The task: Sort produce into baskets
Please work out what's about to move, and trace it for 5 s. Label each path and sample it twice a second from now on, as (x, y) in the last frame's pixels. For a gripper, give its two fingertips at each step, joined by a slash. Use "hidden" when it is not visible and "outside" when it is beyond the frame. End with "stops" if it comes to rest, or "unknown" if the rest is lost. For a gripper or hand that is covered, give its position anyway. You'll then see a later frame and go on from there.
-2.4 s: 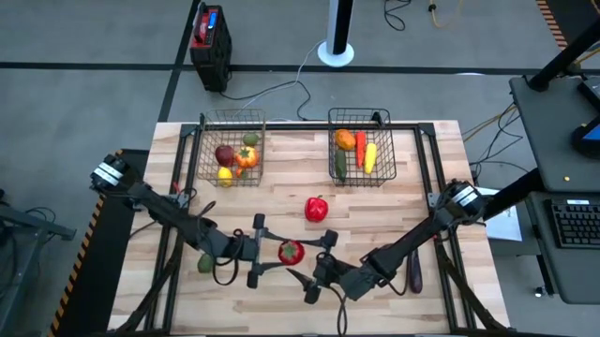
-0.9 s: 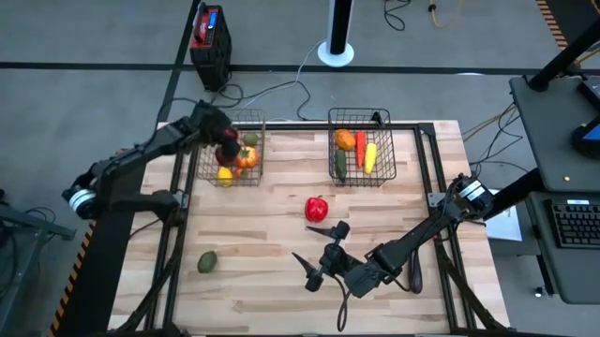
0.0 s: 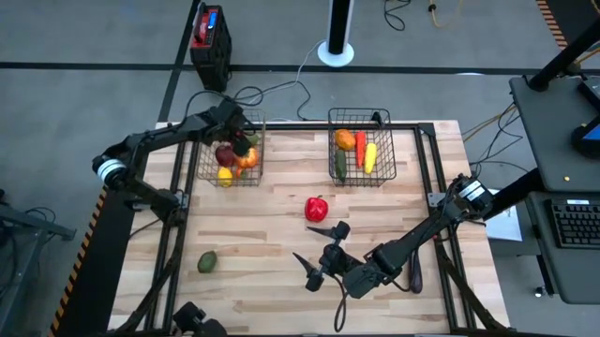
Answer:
purple eggplant: (414, 269) (414, 269) (414, 269) (414, 269) (414, 269) (414, 269) (414, 269) (414, 269) (403, 267) (383, 265) (364, 263)
robot's left gripper: (231, 127)/(240, 137) (229, 125)/(240, 137) (234, 126)/(246, 140) (249, 175)/(257, 193) (243, 208)/(247, 231) (246, 212)/(250, 235) stops
robot's right gripper: (294, 252)/(307, 227) (294, 252)/(307, 227) (294, 252)/(307, 227) (297, 251)/(311, 228) (306, 280)/(316, 261) (368, 263)/(386, 250) (403, 255)/(423, 245) (407, 272)/(427, 264) (402, 275)/(422, 267) (404, 274)/(415, 270) (373, 276)/(381, 272)

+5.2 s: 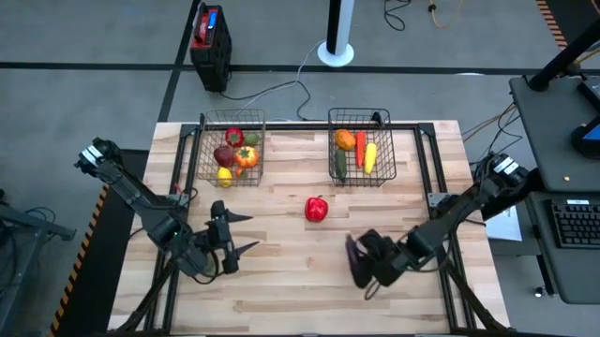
purple eggplant: (356, 262) (325, 199) hidden hidden hidden (364, 158) (364, 160) (365, 164) stops
robot's left gripper: (253, 219)/(258, 241) (258, 223)/(263, 246) (258, 224)/(264, 247) (258, 225)/(265, 247) (258, 224)/(265, 245) (258, 223)/(265, 245) (257, 223)/(264, 245) (259, 225)/(266, 247) (258, 225)/(265, 247) (242, 248)/(248, 267) (207, 252)/(217, 269)
robot's right gripper: (352, 267)/(357, 262) (321, 210)/(327, 202) (348, 156)/(357, 151) (365, 146)/(374, 142) (359, 154)/(367, 151) (359, 158)/(367, 155) (358, 158)/(367, 154) (357, 159)/(368, 154) (350, 147)/(365, 142) (334, 166)/(347, 156) (321, 188)/(333, 174)

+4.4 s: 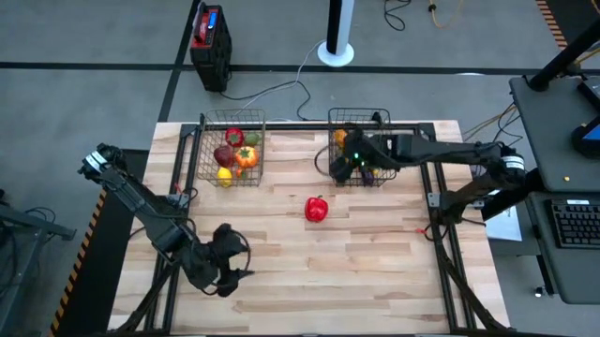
green avocado: hidden hidden hidden hidden hidden (245, 250) (245, 201) (241, 166) (241, 160) (244, 170) (244, 172)
robot's left gripper: (251, 252)/(254, 272) (211, 250)/(220, 268) (199, 250)/(210, 266) (203, 254)/(214, 268) (208, 257)/(215, 267) (243, 247)/(246, 261) (248, 194)/(253, 207) (241, 161)/(244, 173) (243, 158)/(244, 169) (245, 159)/(246, 171) (244, 154)/(246, 169)
robot's right gripper: (336, 161)/(350, 152) (321, 186)/(334, 173) (321, 190)/(333, 176) (321, 190)/(333, 176) (321, 190)/(333, 176) (319, 207)/(330, 191) (319, 215)/(329, 199) stops

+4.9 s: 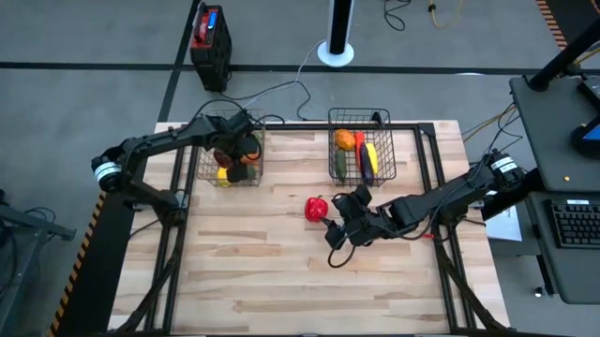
robot's left gripper: (244, 154)/(245, 169) (254, 161)/(256, 176) (252, 194)/(255, 211) (248, 223)/(251, 241) (255, 224)/(259, 242) (256, 222)/(261, 240) (257, 222)/(262, 240) (257, 221)/(263, 238) (258, 222)/(264, 239) (262, 224)/(268, 242) (262, 224)/(268, 242)
robot's right gripper: (320, 217)/(331, 201) (319, 218)/(330, 203) (318, 235)/(328, 221) (334, 235)/(346, 225) (320, 216)/(331, 205) (312, 208)/(324, 198) (311, 203)/(325, 193) (314, 204)/(329, 196) (317, 205)/(331, 197) (316, 207)/(329, 198) (307, 226)/(318, 215)

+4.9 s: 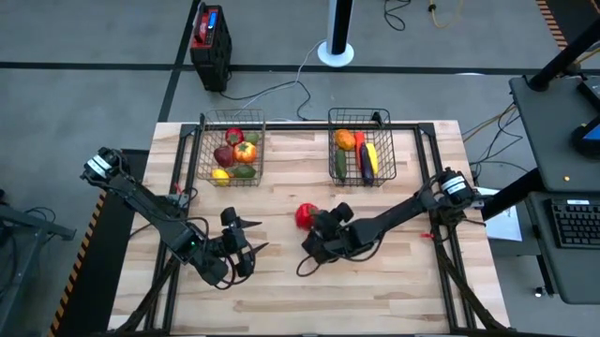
red bell pepper: (307, 215) (309, 217) (312, 219) (312, 220) (310, 218) (310, 216) (308, 214) (306, 213) (300, 204) (304, 186) (332, 163)
robot's left gripper: (262, 224)/(268, 242) (265, 227)/(271, 245) (279, 228)/(284, 244) (283, 224)/(287, 239) (285, 223)/(289, 238) (286, 221)/(290, 236) (287, 221)/(291, 235) (287, 221)/(290, 235) (285, 227)/(287, 242) (274, 233)/(276, 250) (272, 235)/(274, 252)
robot's right gripper: (308, 224)/(319, 213) (306, 228)/(316, 215) (326, 221)/(341, 209) (326, 227)/(337, 207) (313, 232)/(320, 211) (312, 228)/(318, 207) (311, 226)/(317, 206) (310, 225)/(316, 208) (303, 225)/(309, 208) (307, 184)/(318, 168) (344, 147)/(360, 136)

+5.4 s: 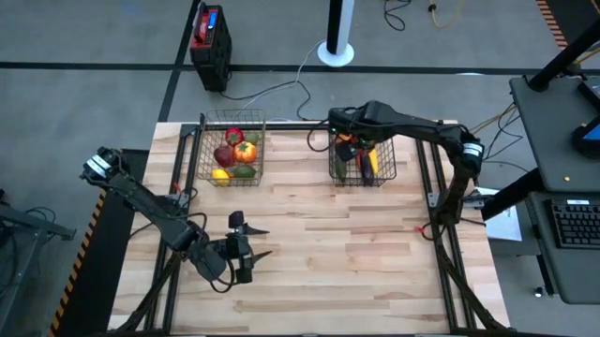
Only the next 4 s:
robot's left gripper: (269, 234)/(272, 250) (269, 233)/(272, 250) (264, 234)/(267, 251) (237, 228)/(241, 247) (233, 227)/(238, 246) (233, 227)/(238, 246) (233, 227)/(238, 246) (236, 232)/(241, 250) (257, 217)/(261, 235)
robot's right gripper: (356, 149)/(372, 140) (350, 154)/(366, 146) (350, 159)/(366, 152) (349, 157)/(364, 151) (347, 159)/(362, 152) (346, 160)/(363, 153) (346, 159)/(364, 150) (340, 160)/(357, 148) (314, 200)/(321, 180)

